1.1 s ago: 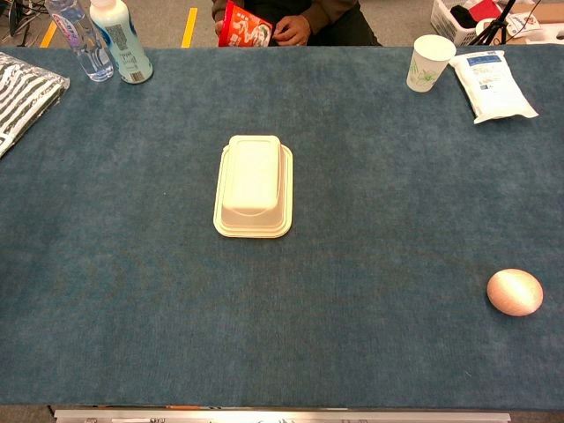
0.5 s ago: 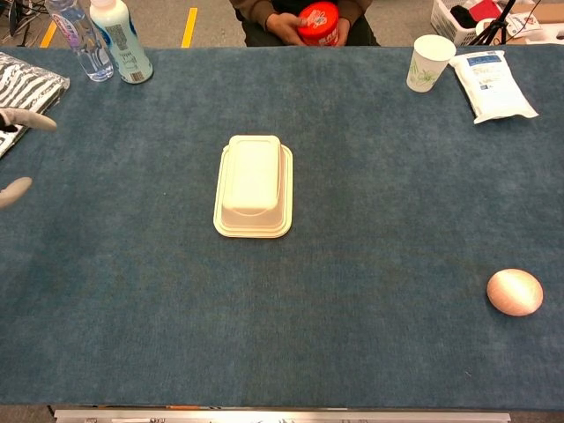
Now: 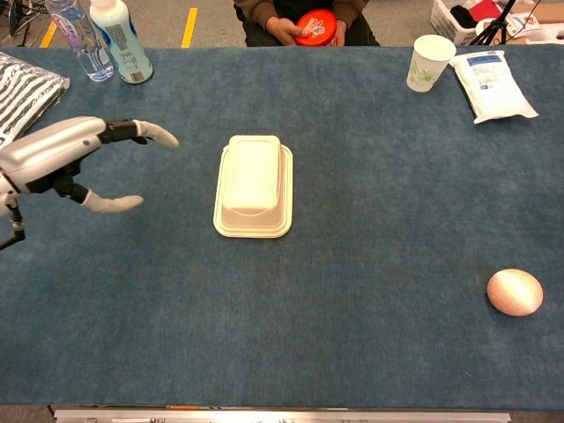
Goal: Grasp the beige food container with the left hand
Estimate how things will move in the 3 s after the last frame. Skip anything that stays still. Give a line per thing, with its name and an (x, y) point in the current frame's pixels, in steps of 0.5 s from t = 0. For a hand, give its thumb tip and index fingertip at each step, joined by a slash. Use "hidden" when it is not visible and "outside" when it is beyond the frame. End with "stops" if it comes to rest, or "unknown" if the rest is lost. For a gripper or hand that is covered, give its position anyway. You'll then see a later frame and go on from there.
white robot hand: (143, 199)/(178, 145) (219, 208)/(246, 154) (240, 221)/(264, 171) (235, 227)/(264, 177) (230, 227)/(260, 177) (170, 211)/(193, 155) (72, 181)/(84, 117)

